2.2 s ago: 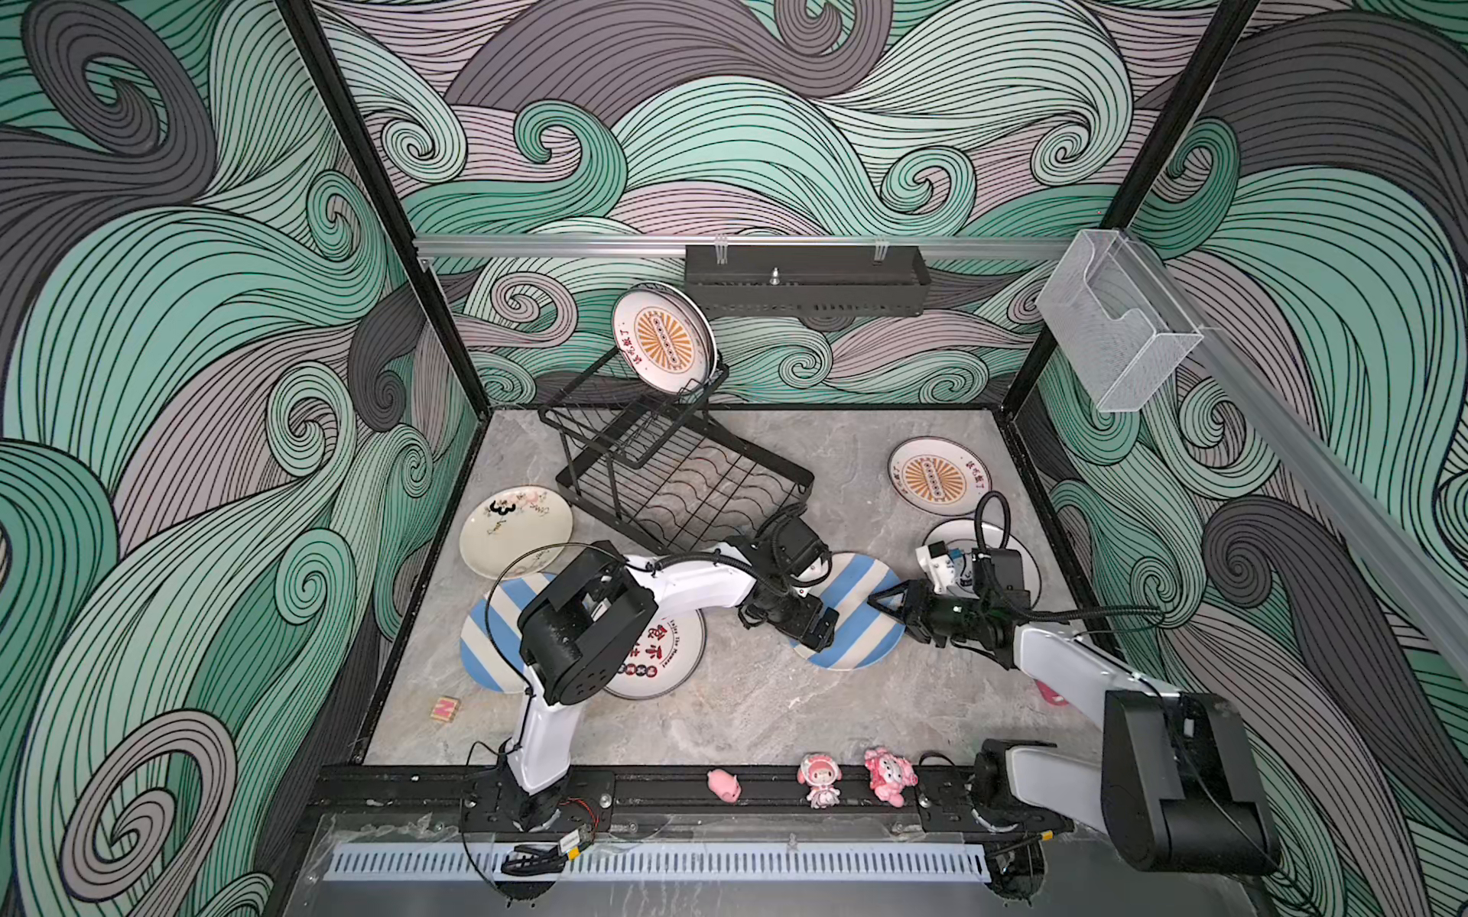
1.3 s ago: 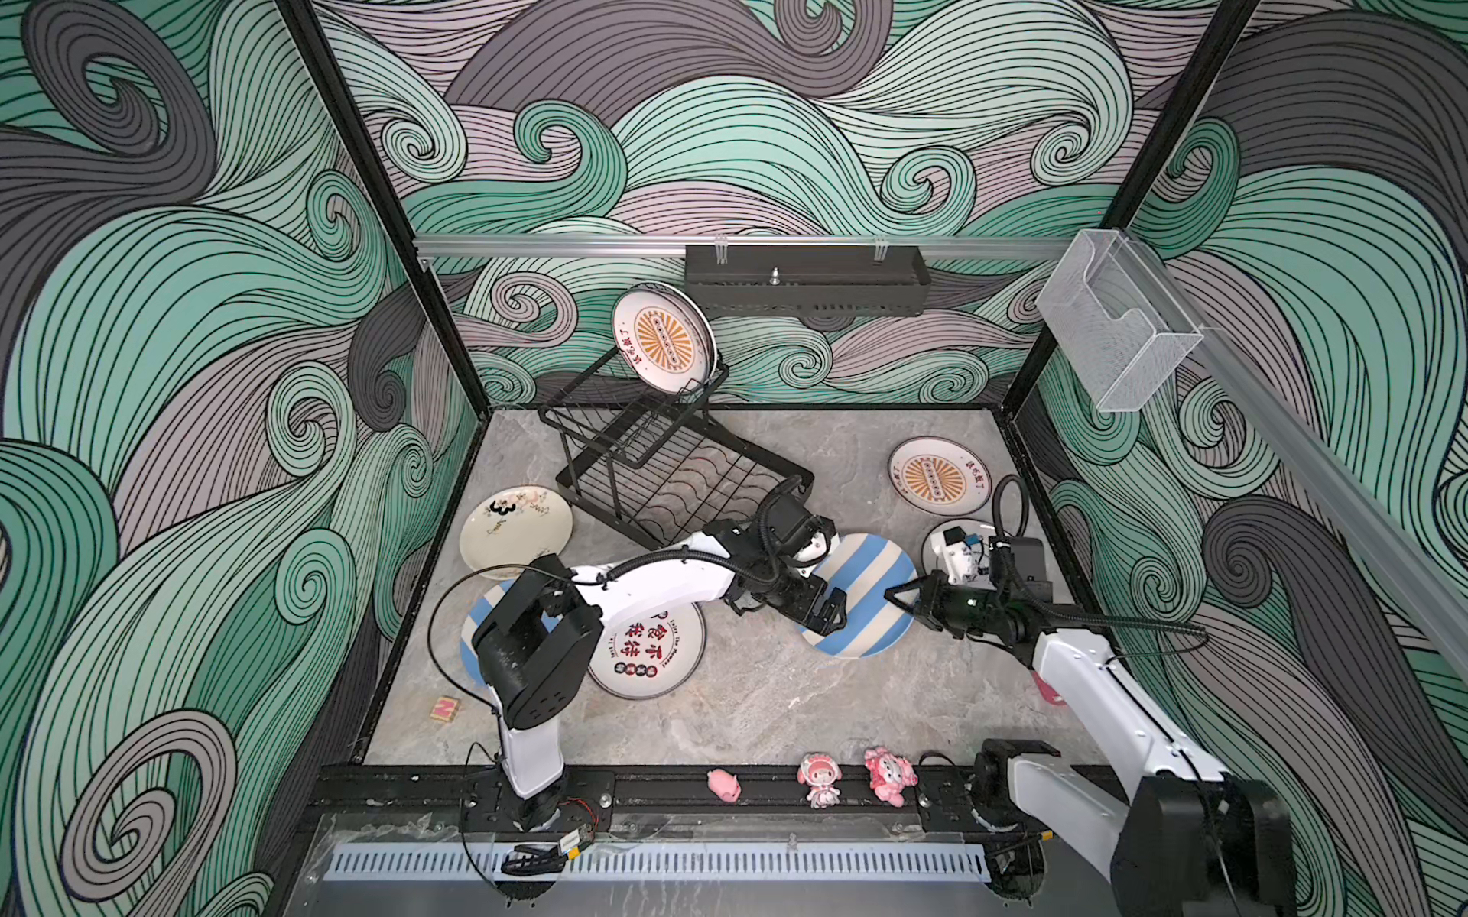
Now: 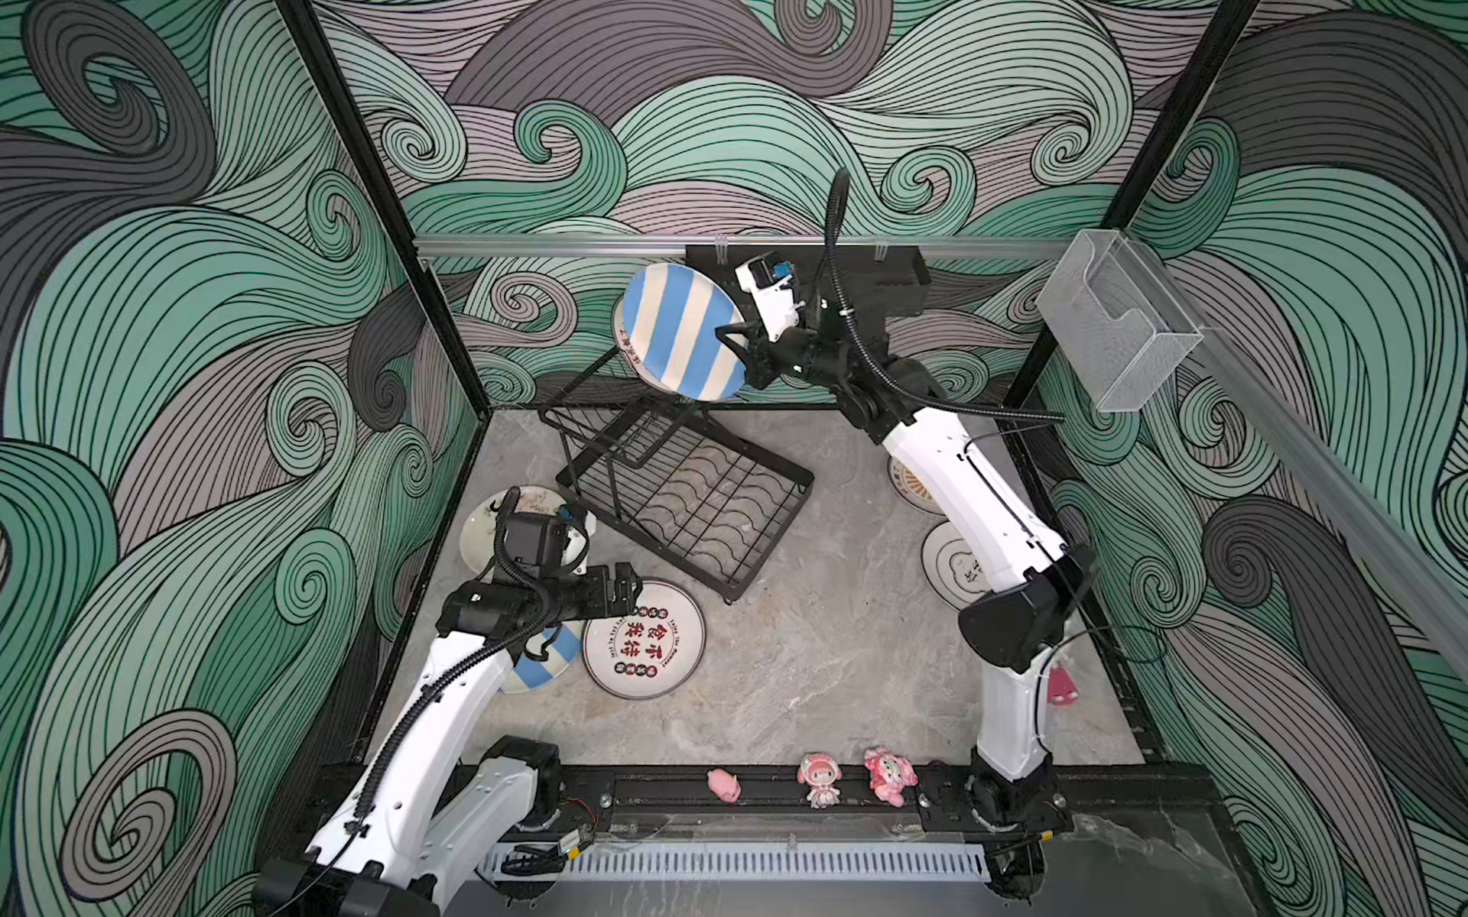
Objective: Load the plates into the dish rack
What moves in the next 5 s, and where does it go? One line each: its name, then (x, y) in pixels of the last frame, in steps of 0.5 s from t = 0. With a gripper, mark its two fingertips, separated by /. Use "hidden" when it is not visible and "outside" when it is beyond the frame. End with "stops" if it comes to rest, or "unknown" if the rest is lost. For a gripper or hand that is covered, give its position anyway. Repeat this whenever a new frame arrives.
blue and white striped plate: (681, 332) (656, 331) (654, 332) (654, 338) (656, 341) (654, 343) (655, 335) (654, 330) (650, 337) stops
robot's right gripper: (718, 331)/(720, 329) (683, 332)/(686, 330) (683, 322)/(686, 319) (685, 333)/(688, 331) (685, 340)/(688, 338) (683, 344)/(686, 342) (684, 340)/(687, 338) (685, 325)/(688, 322) (679, 336)/(682, 334) (676, 347)/(678, 345) (665, 352)/(685, 334)

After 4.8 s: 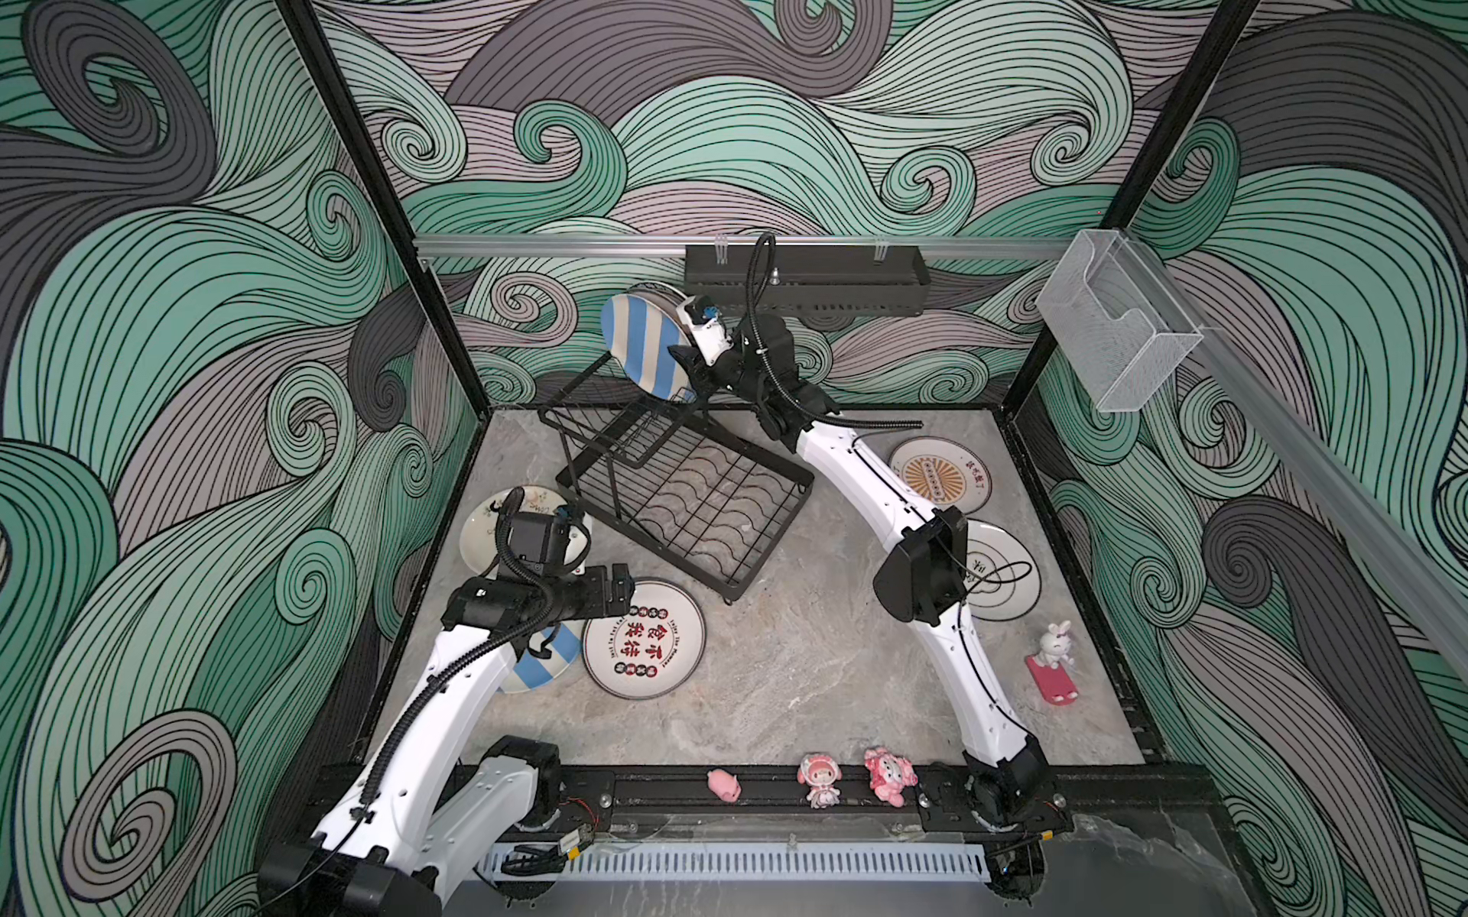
white plate with dark rim: (979, 569) (979, 569) (979, 569) (979, 569) (979, 569) (980, 569) (981, 569) (974, 569) (945, 569) (890, 580) (890, 580)
robot's left gripper: (574, 591)/(633, 586) (575, 590)/(633, 585) (586, 580)/(642, 575) (603, 569)/(656, 565) (617, 571)/(669, 569) (620, 571)/(673, 570) (624, 571)/(676, 569) (623, 571)/(676, 569) (622, 574)/(675, 572) (630, 578)/(681, 577) (653, 587)/(705, 592)
robot's right gripper: (671, 348)/(683, 338) (666, 349)/(696, 323) (748, 380)/(793, 353) (886, 531)/(943, 527) (903, 554)/(962, 560) (894, 557)/(949, 562) (893, 568)/(947, 575) (884, 558)/(933, 568) (859, 565)/(900, 575) (822, 596)/(861, 603) (847, 582)/(894, 590)

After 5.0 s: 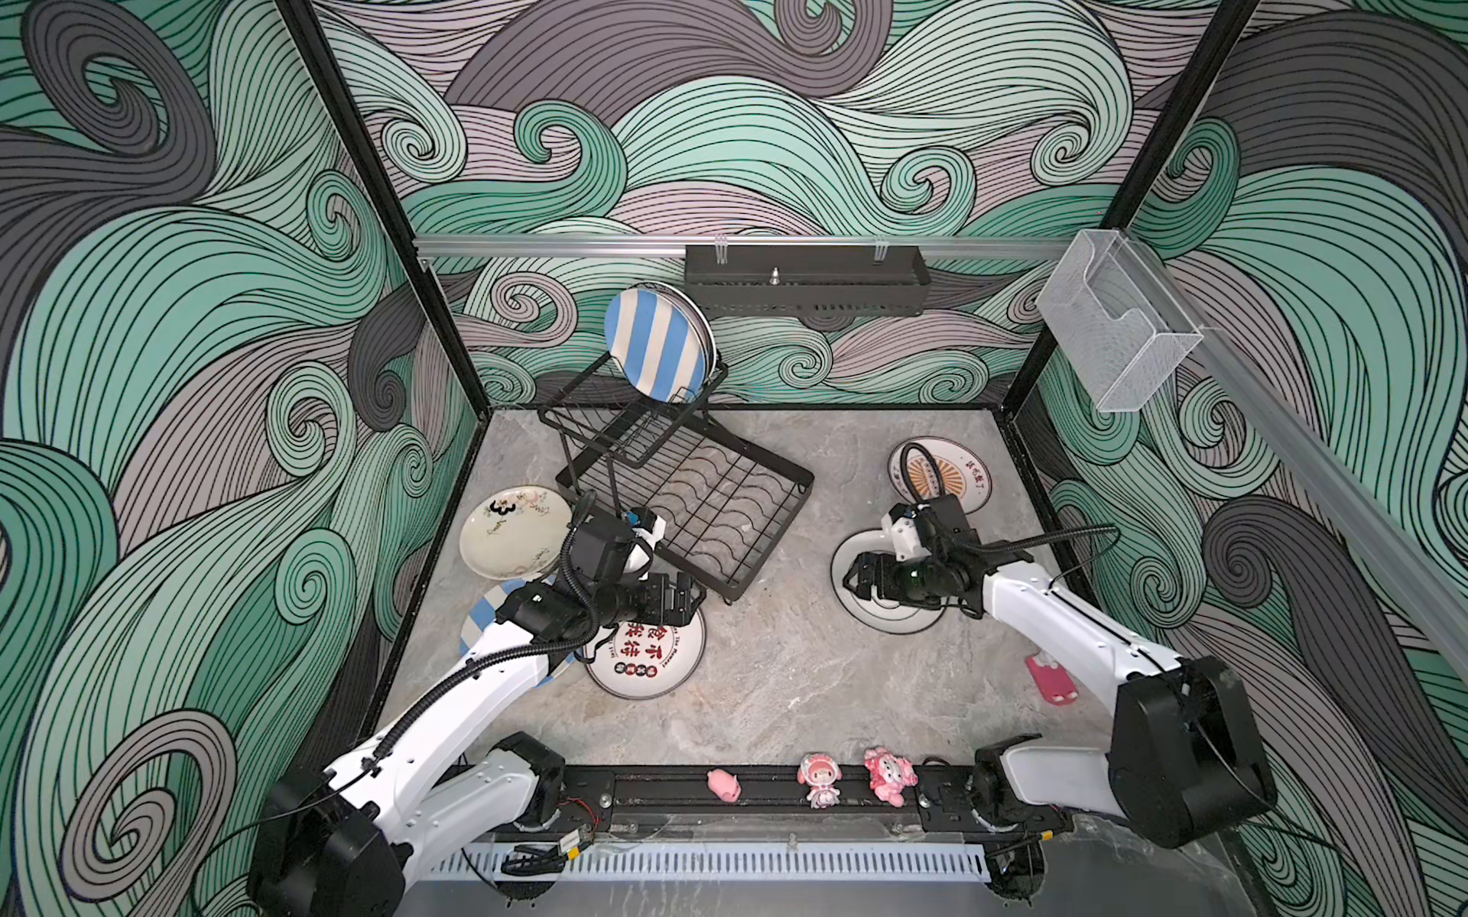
robot's left gripper: (653, 587)/(705, 592) (682, 590)/(732, 603) (716, 592)/(763, 614) (746, 576)/(793, 601) (765, 562)/(812, 585) (789, 574)/(836, 596) (808, 576)/(856, 597) (824, 560)/(871, 582) (827, 558)/(873, 582) (810, 551)/(858, 574) (794, 540)/(844, 564)
robot's right gripper: (847, 582)/(894, 590) (904, 553)/(955, 571) (918, 543)/(966, 565) (904, 557)/(947, 581) (902, 563)/(940, 590) (904, 571)/(939, 600) (904, 575)/(933, 602) (904, 576)/(926, 599) stops

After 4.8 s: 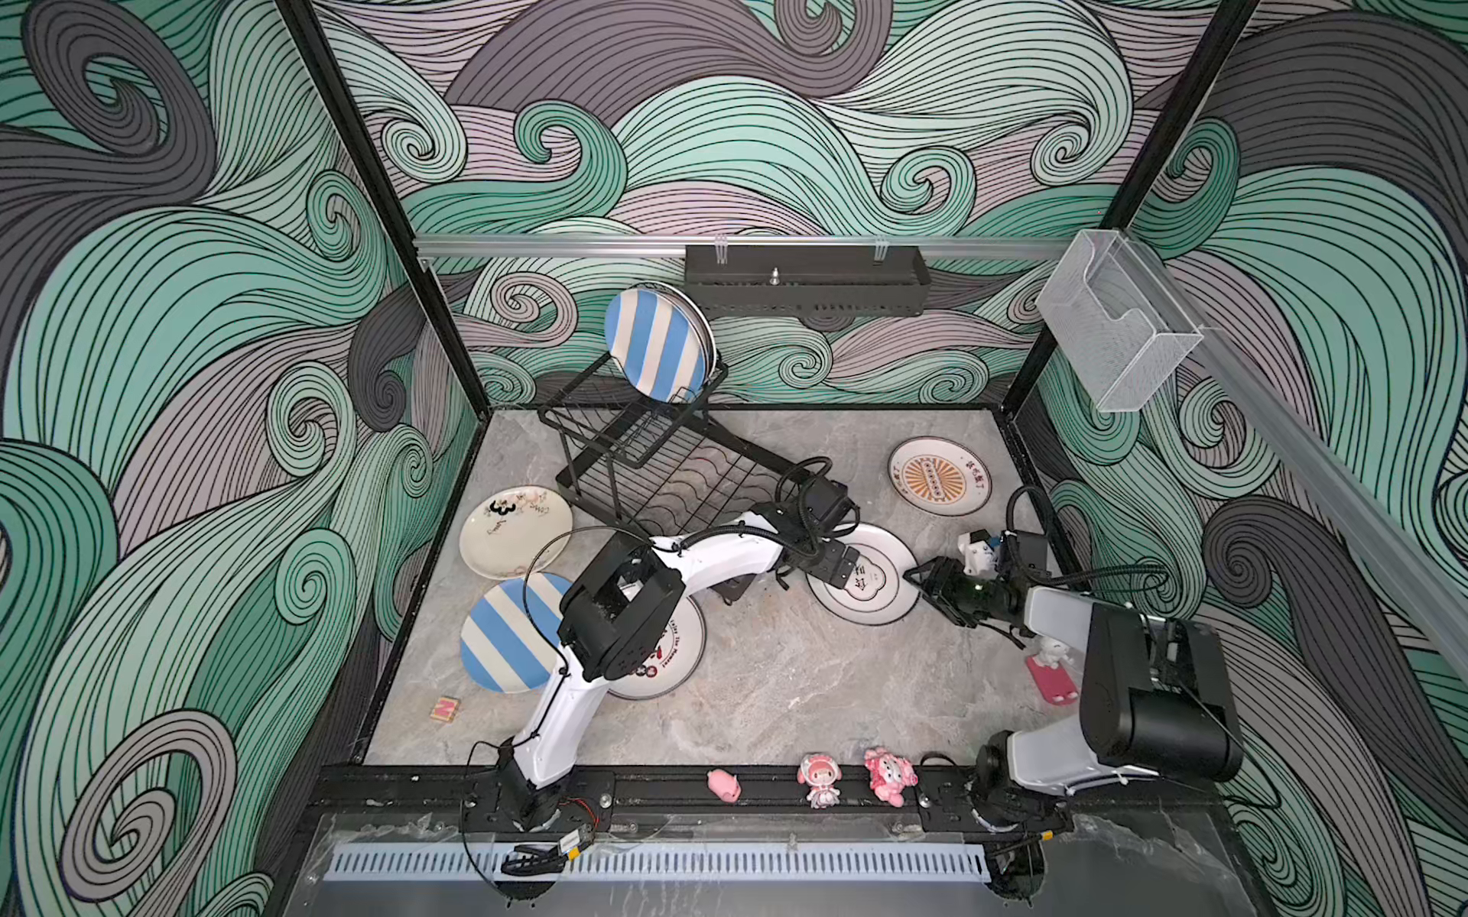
white plate with dark rim: (862, 573) (862, 573) (867, 575) (872, 577) (880, 570) (889, 548) (856, 485) (762, 395) (698, 363) (665, 338) (652, 318)
robot's left gripper: (796, 542)/(845, 566) (797, 545)/(846, 568) (809, 562)/(857, 584) (817, 569)/(864, 591) (820, 573)/(867, 595) (824, 556)/(874, 578) (692, 559)/(743, 569) (591, 571)/(643, 558) (585, 578)/(639, 564) stops
robot's right gripper: (904, 577)/(922, 596) (900, 577)/(919, 596) (897, 577)/(915, 595) (899, 580)/(910, 592) (906, 584)/(912, 590) (925, 551)/(929, 554) (906, 483)/(909, 485) (793, 370)/(796, 369) (713, 316)/(717, 314) (692, 326)/(696, 324) (687, 302)/(691, 300)

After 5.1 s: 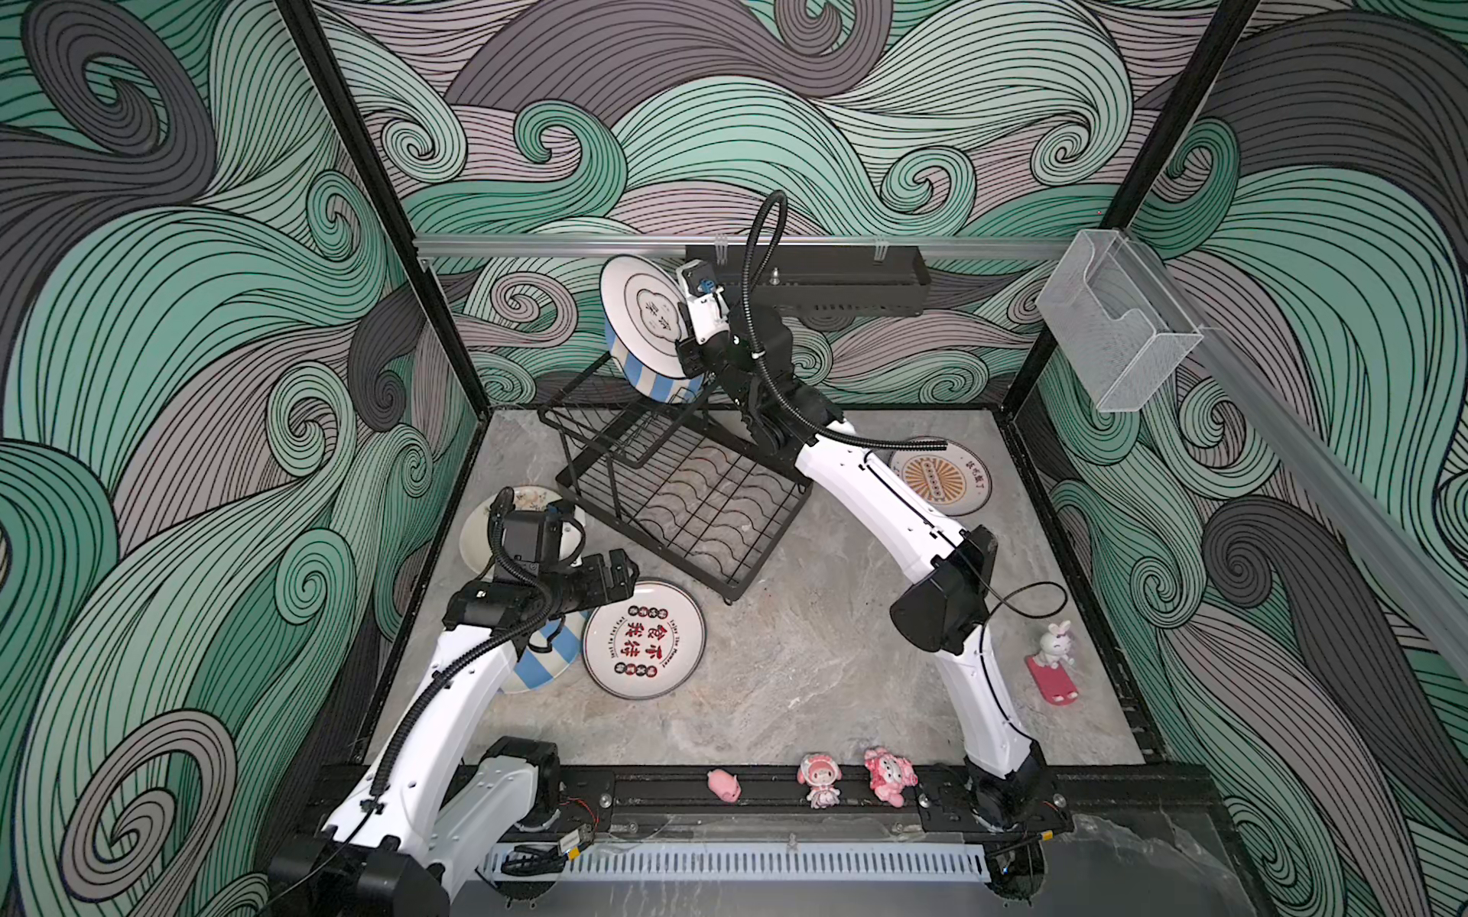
white plate with dark rim: (649, 316) (649, 335) (646, 345) stops
robot's left gripper: (582, 584)/(636, 570) (581, 584)/(636, 570) (581, 586)/(636, 572) (581, 587)/(635, 573) (581, 587)/(635, 573) (581, 587)/(635, 573) (583, 586)/(637, 573) (590, 580)/(643, 569) (604, 566)/(653, 556) (634, 558)/(682, 554) (645, 563)/(693, 562)
robot's right gripper: (683, 304)/(688, 302) (679, 321)/(683, 318) (676, 326)/(680, 324) (672, 339)/(676, 336) (667, 342)/(671, 340) (660, 343)/(677, 333) (657, 342)/(682, 324) (681, 346)/(713, 324) (818, 418)/(858, 405) (893, 505)/(941, 509) (880, 482)/(929, 482)

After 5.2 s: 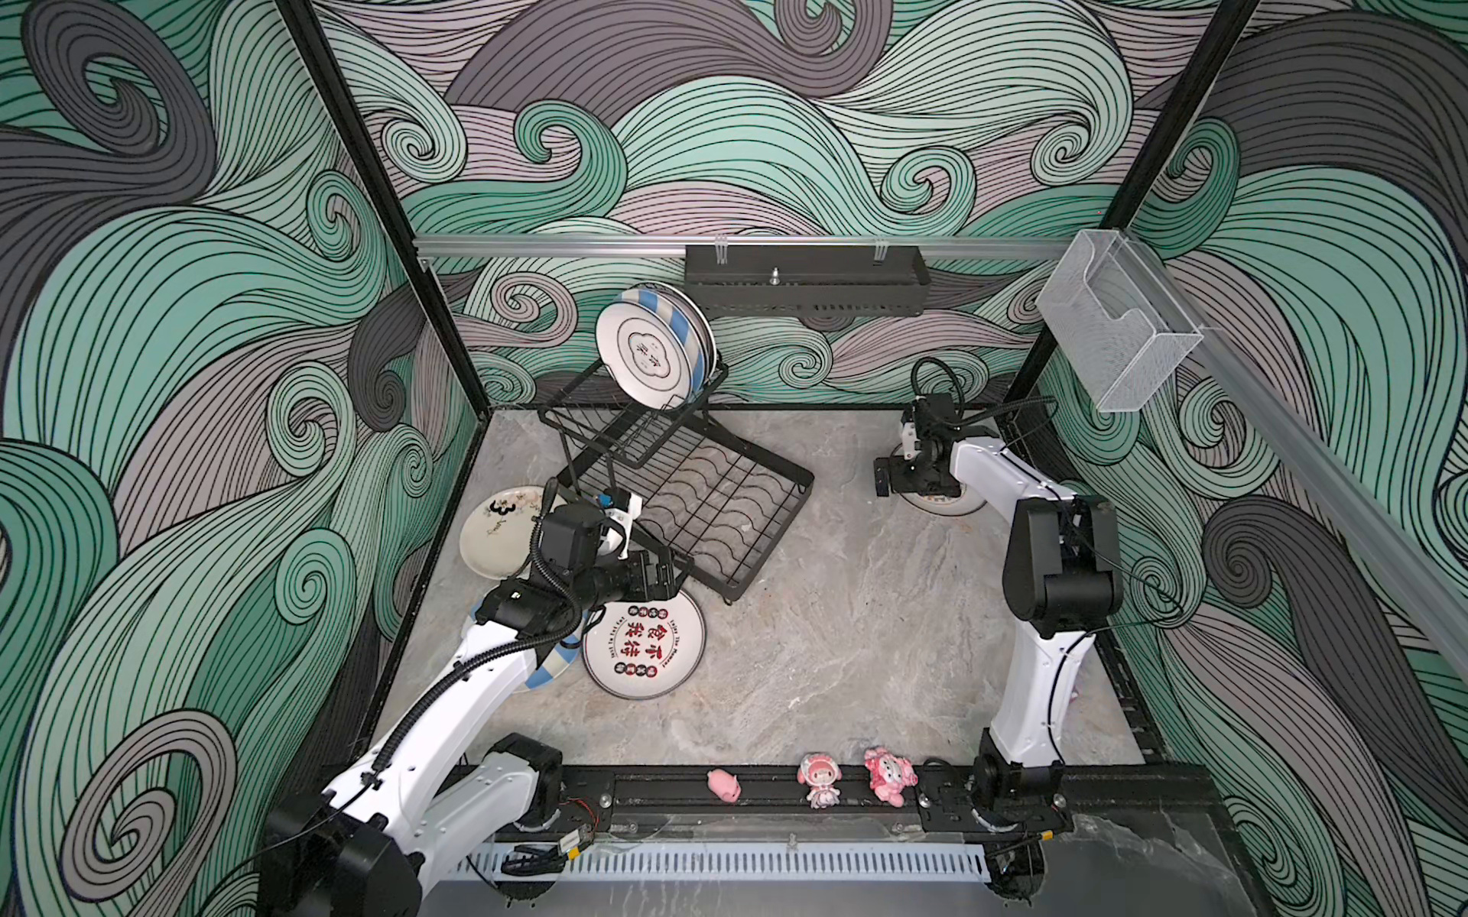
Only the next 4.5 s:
orange sunburst plate: (938, 477) (938, 477) (940, 479) (935, 486) (915, 520) (888, 570) (858, 624) (847, 632) stops
robot's left gripper: (645, 564)/(693, 563) (648, 566)/(695, 564) (648, 567)/(695, 565) (648, 569)/(695, 566) (648, 569)/(695, 566) (649, 570)/(696, 567) (650, 571)/(697, 568) (668, 593)/(716, 596) (714, 603)/(761, 621) (749, 602)/(795, 626)
robot's right gripper: (880, 487)/(930, 486) (879, 477)/(928, 480) (873, 496)/(920, 501) (873, 504)/(920, 510) (855, 546)/(902, 552) (829, 607)/(878, 607) (777, 648)/(820, 641) (848, 596)/(892, 604) (884, 640)/(927, 652) (876, 639)/(914, 654)

